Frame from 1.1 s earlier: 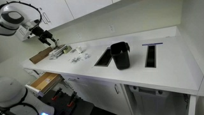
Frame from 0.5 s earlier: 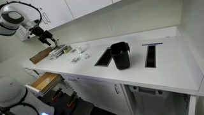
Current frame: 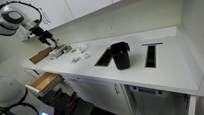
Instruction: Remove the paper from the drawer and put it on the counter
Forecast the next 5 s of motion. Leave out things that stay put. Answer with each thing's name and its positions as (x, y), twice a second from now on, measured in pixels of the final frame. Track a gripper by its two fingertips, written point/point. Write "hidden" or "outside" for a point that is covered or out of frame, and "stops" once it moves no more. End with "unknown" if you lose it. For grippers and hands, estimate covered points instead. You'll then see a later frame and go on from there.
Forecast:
gripper: (55, 41)/(51, 45) (55, 42)/(50, 45) (46, 50)/(40, 54) (45, 56)/(37, 61) (45, 56)/(37, 61) (44, 64)/(36, 68) (44, 75)/(36, 79) (47, 78)/(40, 82) (46, 79)/(40, 84) (48, 79)/(43, 83) (49, 79)/(46, 82)

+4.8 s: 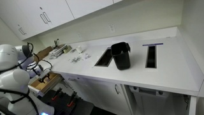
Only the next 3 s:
crumpled white paper: (48, 80) (47, 81) (46, 79) (44, 72) (47, 62) (53, 60) (55, 64)
gripper: (49, 79)/(45, 83) (49, 80)/(47, 81) (46, 79)/(46, 79) (43, 72)/(43, 72) (46, 60)/(46, 60) (52, 58)/(52, 59) (55, 59)/(52, 61)

